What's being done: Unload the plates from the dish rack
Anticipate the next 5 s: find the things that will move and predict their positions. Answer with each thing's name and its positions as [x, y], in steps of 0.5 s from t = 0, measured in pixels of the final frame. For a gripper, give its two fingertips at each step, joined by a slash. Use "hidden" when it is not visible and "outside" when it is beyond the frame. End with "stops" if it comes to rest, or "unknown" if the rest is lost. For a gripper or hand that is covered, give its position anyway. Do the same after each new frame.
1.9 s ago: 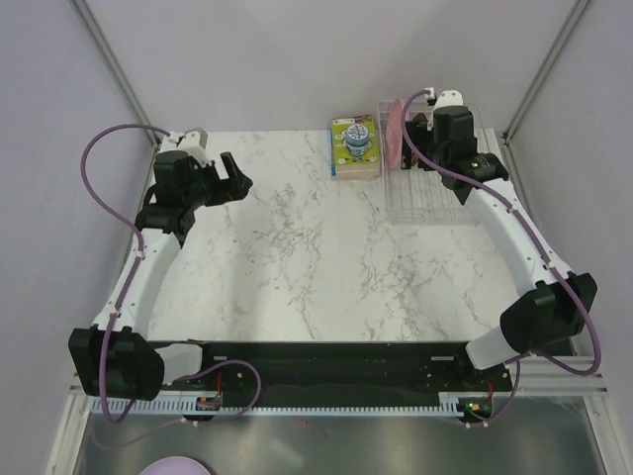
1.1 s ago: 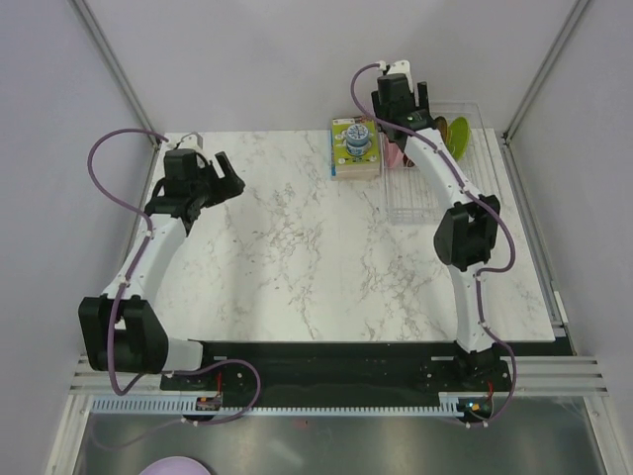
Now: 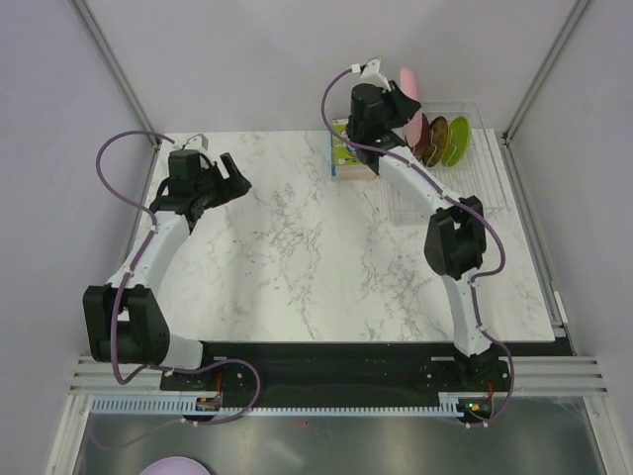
pink plate: [410, 105] [370, 127] [319, 193] [299, 205] [280, 220] [270, 224] [264, 228] stops
red floral plate: [416, 140] hidden [416, 140] [416, 140] [416, 140] [416, 140] [416, 140] [416, 140] [417, 140] hidden [391, 132]
robot's left gripper: [224, 194]/[249, 184] [243, 191]/[265, 184] [259, 204]/[274, 196] [271, 201]/[271, 201] [253, 220]/[254, 219] [240, 226]/[245, 223] [218, 246]/[241, 234] [217, 227]/[241, 214] [220, 226]/[243, 214] [222, 225]/[246, 212] [246, 210]/[269, 202]
robot's right gripper: [417, 102]/[419, 102] [399, 128]/[402, 128] [343, 199]/[345, 199] [324, 208]/[326, 208] [370, 161]/[399, 167] [416, 140]/[451, 147] [421, 129]/[450, 134] [427, 139]/[433, 139] [429, 138]/[429, 138] [434, 123]/[434, 123] [423, 122]/[423, 122]

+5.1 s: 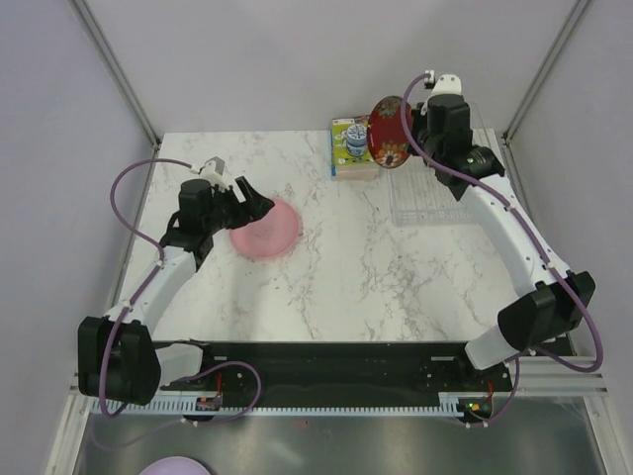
red floral plate: [391, 132] [337, 199] [314, 207] [312, 214] [268, 224] [263, 231] stops
robot's left gripper: [251, 210]/[272, 202] [274, 212]/[290, 207] [285, 212]/[296, 207] [292, 211]/[292, 211] [245, 225]/[245, 225] [244, 231]/[248, 227] [231, 233]/[252, 218] [226, 201]/[250, 190] [256, 196]/[284, 195] [257, 200]/[286, 198] [257, 202]/[286, 200]
robot's right gripper: [412, 134]/[412, 134] [359, 200]/[359, 200] [335, 209]/[335, 209] [327, 214]/[337, 218] [360, 192]/[373, 196] [367, 203]/[382, 206] [376, 200]/[397, 203] [425, 158]/[455, 161] [445, 143]/[471, 146] [445, 139]/[455, 139] [451, 137]/[451, 137]

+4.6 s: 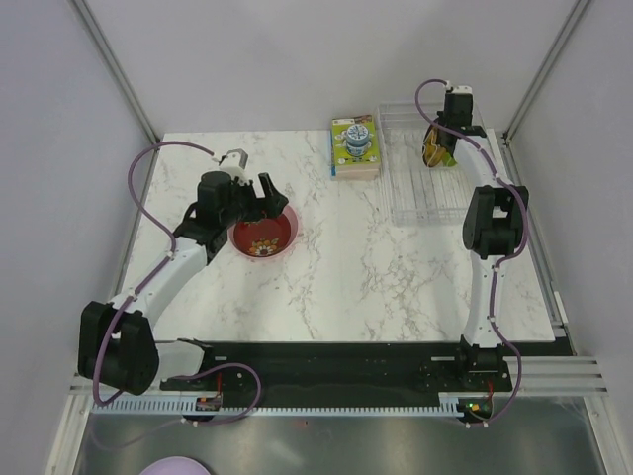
yellow patterned plate with brown rim: [436, 142] hidden hidden [357, 194] [323, 207] [308, 211] [273, 216] [265, 229] stops
robot's left gripper: [258, 201]/[286, 199] [256, 202]/[285, 199] [254, 200]/[283, 198] [271, 204]/[296, 201] [282, 212]/[305, 208] [295, 207]/[295, 207] [250, 215]/[250, 215] [244, 229]/[249, 226] [229, 239]/[255, 226] [237, 209]/[263, 199] [244, 211]/[271, 202]
robot's right gripper: [449, 140]/[449, 140] [454, 131]/[454, 131] [464, 125]/[464, 125] [377, 201]/[377, 201] [337, 204]/[337, 204] [324, 213]/[338, 217] [347, 204]/[366, 209] [365, 202]/[385, 207] [401, 178]/[429, 184] [455, 133]/[481, 138] [472, 138]/[480, 139]

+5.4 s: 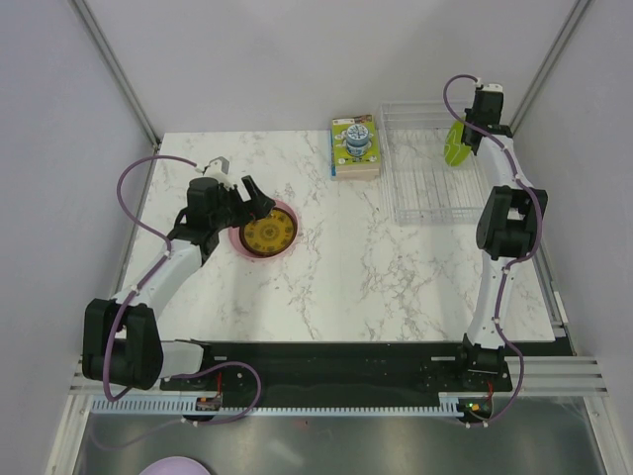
lime green plate: [458, 142] [455, 135] [433, 131] [350, 183] [313, 206] [298, 214] [270, 220] [269, 223] [264, 229] stops
robot's left gripper: [247, 210]/[273, 202] [249, 210]/[275, 203] [251, 205]/[277, 199] [269, 213]/[291, 208] [283, 209]/[298, 206] [279, 212]/[279, 212] [254, 223]/[254, 223] [253, 223]/[253, 222] [238, 236]/[256, 225] [219, 212]/[247, 201] [225, 196]/[258, 196]
robot's right gripper: [473, 139]/[473, 139] [486, 116]/[486, 116] [461, 130]/[461, 130] [372, 192]/[372, 192] [336, 207]/[336, 207] [335, 208]/[355, 209] [365, 211]/[387, 213] [368, 217]/[390, 219] [368, 218]/[391, 219] [393, 215]/[427, 217] [428, 215]/[464, 218]

